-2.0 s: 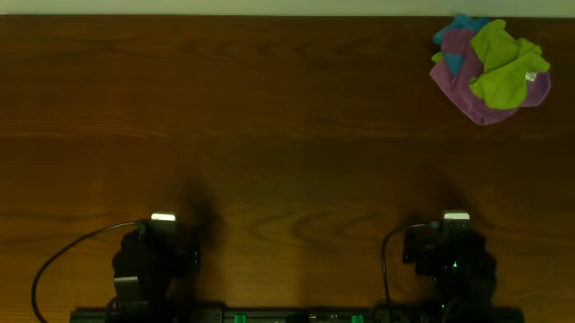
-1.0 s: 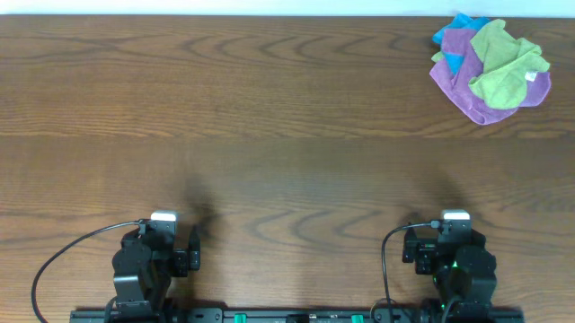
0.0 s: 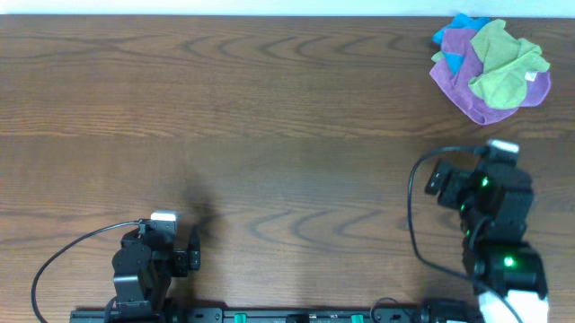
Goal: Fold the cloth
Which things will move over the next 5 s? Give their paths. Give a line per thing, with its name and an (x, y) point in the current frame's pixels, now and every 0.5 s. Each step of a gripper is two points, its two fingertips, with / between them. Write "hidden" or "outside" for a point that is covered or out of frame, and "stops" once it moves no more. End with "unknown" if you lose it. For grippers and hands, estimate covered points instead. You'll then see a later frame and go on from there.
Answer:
green cloth with white tag: (507, 65) (507, 65) (507, 65) (507, 65) (507, 65) (507, 65) (507, 65) (505, 65) (501, 69) (475, 84) (426, 106)
robot's right gripper: (442, 156)/(492, 170) (482, 113)/(529, 137) (494, 78)/(538, 102) (500, 58)/(541, 82) (501, 40)/(537, 65) (502, 50)/(532, 79) (495, 57)/(519, 82) (504, 73)/(504, 73) (497, 77)/(497, 77) (466, 71)/(466, 71) (390, 83)/(390, 83)

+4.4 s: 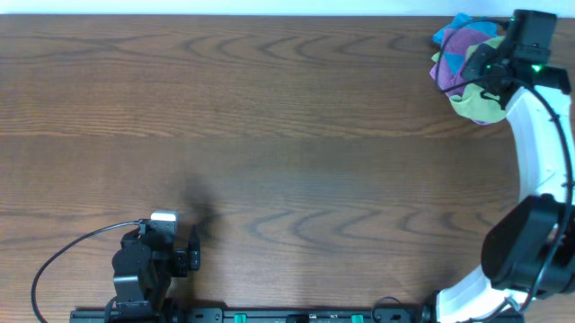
green cloth with white tag: (485, 80) (436, 102) (387, 123) (355, 136) (340, 129) (332, 121) (326, 120) (320, 118) stops
robot's left gripper: (149, 226)/(194, 229) (149, 226)/(194, 229) (149, 226)/(194, 229) (149, 226)/(194, 229) (149, 226)/(194, 229) (149, 226)/(194, 229) (149, 226)/(194, 229) (149, 226)/(194, 229) (149, 226)/(194, 229) (168, 205)/(209, 208) (193, 188)/(227, 182)
robot's right gripper: (478, 68)/(478, 68) (403, 81)/(403, 81) (349, 117)/(349, 117) (302, 138)/(302, 138) (286, 119)/(286, 119) (272, 112)/(290, 104) (251, 77)/(290, 65) (263, 91)/(303, 83) (333, 100)/(377, 111) (355, 122)/(401, 131) (372, 174)/(413, 189)

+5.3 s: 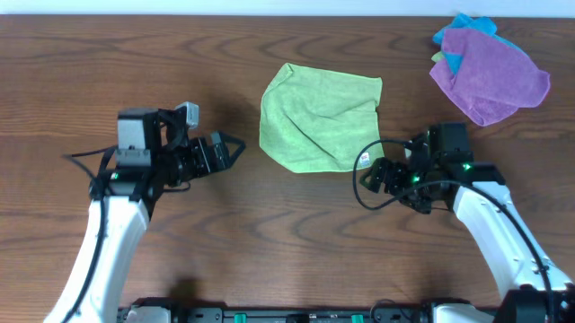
green cloth with white tag: (320, 118) (320, 118) (320, 118) (320, 118) (320, 119) (320, 122) (320, 126) (318, 130) (314, 135) (311, 140) (310, 143)
robot's left gripper: (216, 157)/(243, 143) (231, 152)/(249, 124) (255, 164)/(272, 134) (262, 160)/(279, 131) (269, 156)/(285, 133) (277, 148)/(277, 147) (279, 152)/(279, 151) (274, 153)/(275, 153) (266, 170)/(267, 169) (247, 187)/(259, 181) (234, 191)/(255, 182)
robot's right gripper: (360, 179)/(394, 195) (362, 162)/(393, 180) (362, 154)/(391, 175) (362, 150)/(388, 172) (363, 149)/(387, 170) (373, 158)/(375, 159) (372, 162)/(372, 162) (370, 169)/(370, 169) (369, 176)/(369, 176) stops

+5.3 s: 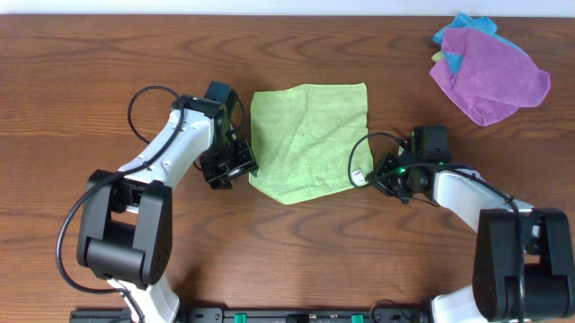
green cloth with white tag: (310, 143) (311, 143) (311, 144) (311, 144) (311, 144) (311, 144) (311, 145) (310, 151) (309, 158) (307, 161) (305, 154)
robot's left gripper: (233, 187)/(255, 176) (235, 197)/(258, 185) (235, 194)/(258, 180) (247, 200)/(266, 183) (261, 195)/(279, 179) (266, 190)/(272, 185) (267, 188)/(268, 188) (260, 201)/(261, 201) (259, 217)/(260, 217) (262, 203)/(263, 203) (260, 196)/(261, 196)
robot's right gripper: (367, 179)/(367, 179) (364, 192)/(374, 201) (374, 186)/(389, 198) (374, 177)/(393, 190) (370, 175)/(390, 188) (359, 172)/(378, 184) (367, 183)/(367, 183) (370, 200)/(370, 200) (375, 202)/(375, 202) (376, 194)/(376, 194) (374, 170)/(374, 170)

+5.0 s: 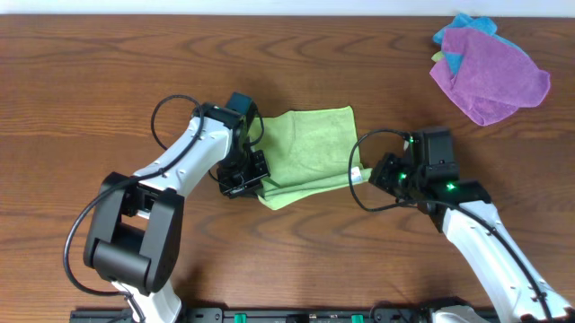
green cloth with white tag: (305, 154) (302, 149) (299, 141) (296, 136) (294, 133) (293, 131) stops
robot's left gripper: (260, 196)/(261, 196) (254, 179)/(254, 178) (254, 159)/(254, 159) (248, 136)/(248, 135) (249, 135)/(250, 134) (250, 126)/(251, 125) (250, 122)/(251, 122) (236, 125)/(251, 116) (226, 131)/(258, 113) (219, 124)/(253, 107) (211, 142)/(246, 124)
robot's right gripper: (374, 170)/(374, 170) (368, 158)/(368, 158) (364, 130)/(364, 130) (362, 121)/(362, 121) (362, 119)/(362, 119) (361, 118)/(361, 118) (359, 109)/(359, 109) (358, 111)/(367, 115) (357, 116)/(373, 124) (353, 130)/(372, 142) (348, 138)/(368, 152)

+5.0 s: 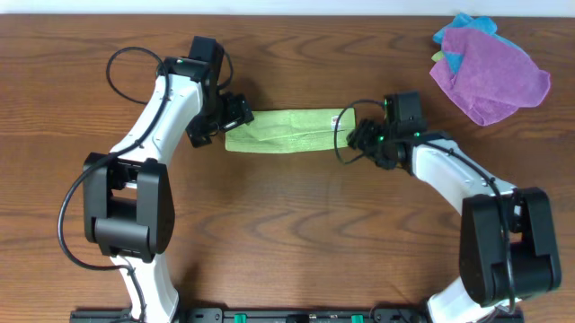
green cloth with white tag: (291, 130) (291, 130) (291, 130) (291, 130) (290, 130) (290, 130) (289, 130) (289, 130) (285, 130) (278, 131) (272, 132)
robot's left gripper: (211, 142)/(246, 124) (225, 137)/(241, 128) (236, 112)/(236, 112) (242, 124)/(242, 124) (241, 124)/(242, 124) (238, 126)/(239, 126) (238, 126)/(239, 126) (236, 129)/(237, 129) stops
robot's right gripper: (348, 138)/(368, 152) (344, 137)/(362, 151) (342, 134)/(359, 149) (338, 133)/(355, 147) (338, 126)/(353, 140) (338, 126)/(351, 138) (342, 132)/(342, 132) (341, 132)/(341, 132) (330, 119)/(330, 119) (303, 113)/(303, 113) (291, 119)/(291, 119)

